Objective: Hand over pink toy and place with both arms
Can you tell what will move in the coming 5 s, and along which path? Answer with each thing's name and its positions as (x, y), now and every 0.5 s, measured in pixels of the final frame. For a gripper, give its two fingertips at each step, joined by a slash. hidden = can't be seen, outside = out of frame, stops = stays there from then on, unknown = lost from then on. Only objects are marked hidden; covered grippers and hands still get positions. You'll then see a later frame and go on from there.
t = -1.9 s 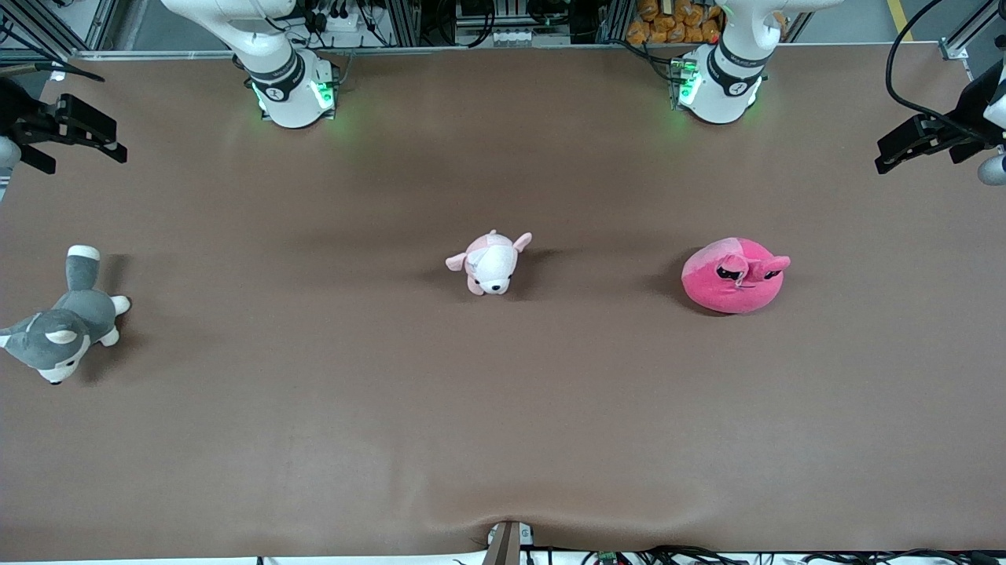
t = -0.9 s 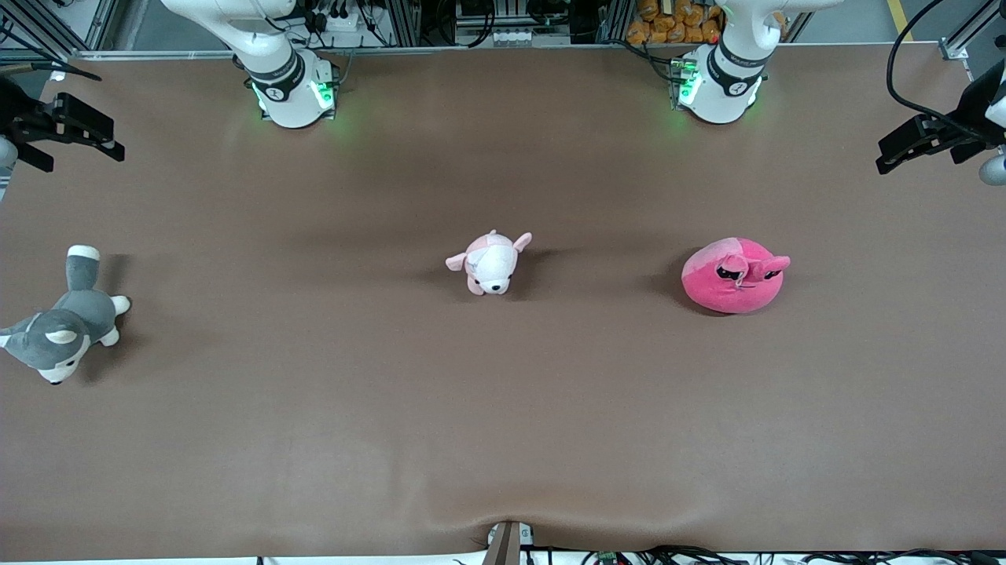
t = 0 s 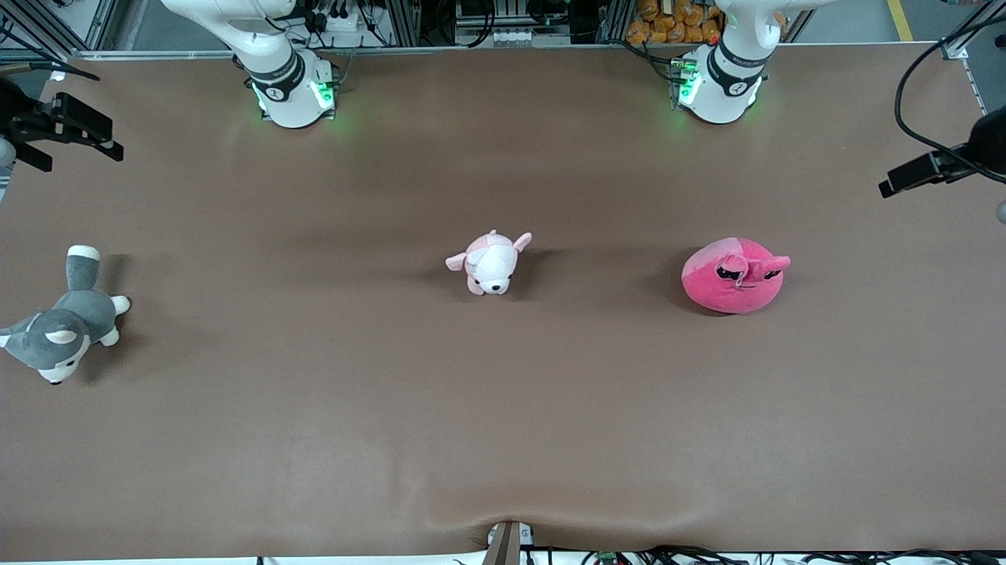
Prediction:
bright pink round plush toy: (734, 276) (734, 276) (734, 276) (734, 276) (734, 276) (734, 276) (734, 276) (732, 276) (719, 286) (631, 276) (537, 266)
robot's left gripper: (887, 193)/(946, 178) (880, 220)/(929, 193) (845, 256)/(877, 214) (821, 272)/(835, 222) (803, 276)/(807, 226) (787, 277)/(785, 230) (775, 283)/(771, 238) (767, 276)/(765, 253) (751, 272)/(750, 265) (666, 254)/(665, 247) (550, 228)/(548, 221)
robot's right gripper: (53, 165)/(119, 155) (53, 165)/(119, 155) (53, 164)/(119, 154) (53, 163)/(119, 153) (53, 163)/(119, 154) (52, 163)/(118, 153) (52, 164)/(118, 154) (54, 164)/(120, 154) (54, 166)/(119, 157) (82, 164)/(140, 164) (180, 154)/(214, 188)

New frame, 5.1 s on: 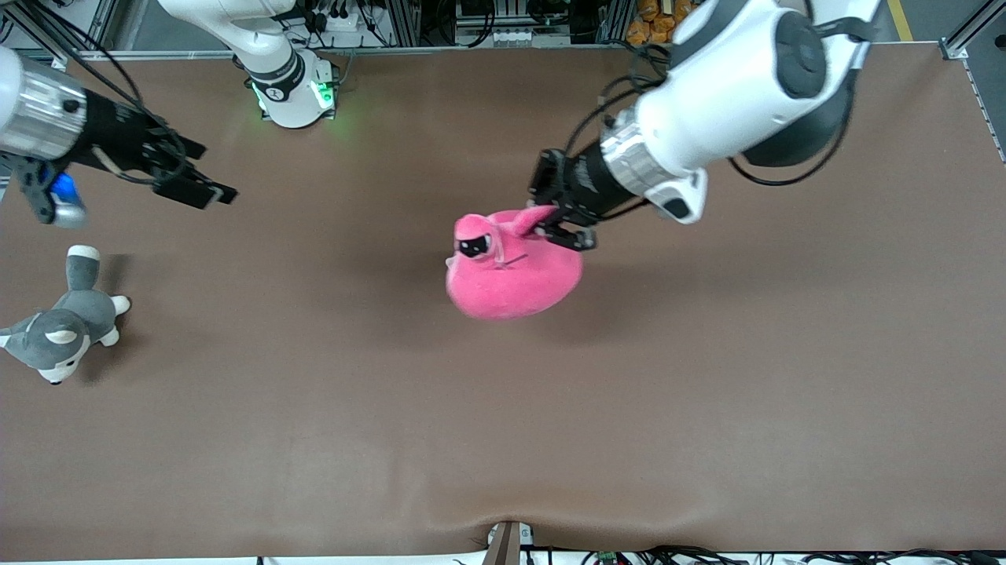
bright pink round plush toy: (512, 264) (465, 252) (434, 245) (431, 246) (401, 257) (362, 272) (310, 288) (249, 307) stops
robot's left gripper: (526, 226)/(524, 219) (460, 213)/(457, 207) (441, 212)/(439, 205) (439, 212)/(437, 205) (439, 213)/(437, 207) (492, 242)/(478, 200) (671, 271)/(678, 213) (757, 272)/(784, 221) (804, 233)/(842, 187) (828, 205)/(880, 171) (848, 182)/(909, 159)
robot's right gripper: (205, 154)/(234, 195) (302, 165)/(327, 211) (400, 190)/(406, 244) (408, 214)/(412, 236) (401, 228)/(402, 233) (358, 246)/(358, 250) (255, 256)/(255, 260) (212, 292)/(214, 295) (211, 292)/(218, 307) (132, 266)/(160, 307) (48, 199)/(101, 215)

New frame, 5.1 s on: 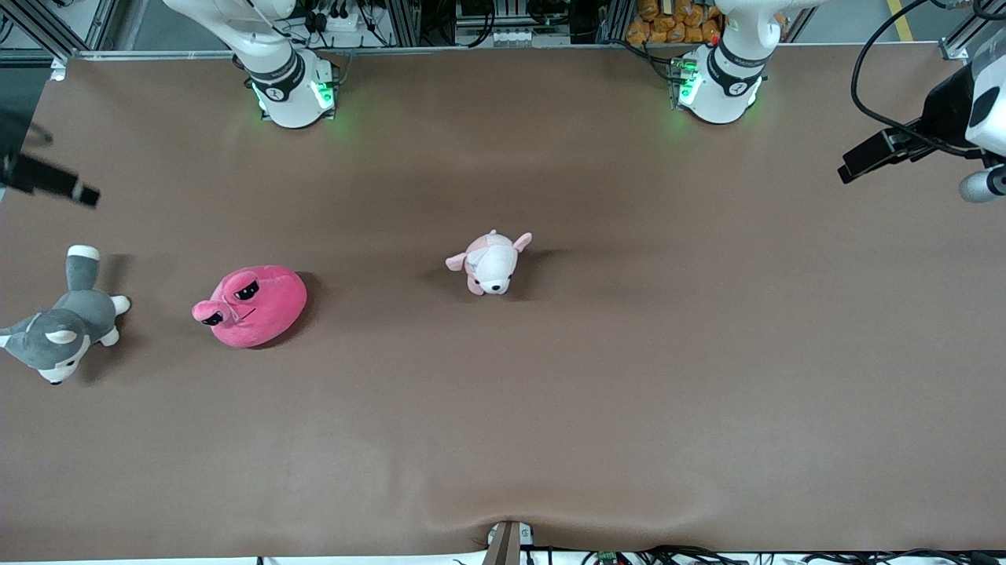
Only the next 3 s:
robot's left gripper: (848, 180)/(910, 157) (864, 167)/(930, 152) (866, 169)/(932, 154) (861, 188)/(927, 174) (861, 184)/(927, 169) (863, 179)/(930, 168) (869, 175)/(937, 164)
robot's right gripper: (39, 188)/(96, 200) (61, 156)/(127, 158) (59, 156)/(126, 155) (54, 156)/(121, 156) (43, 156)/(113, 157) stops

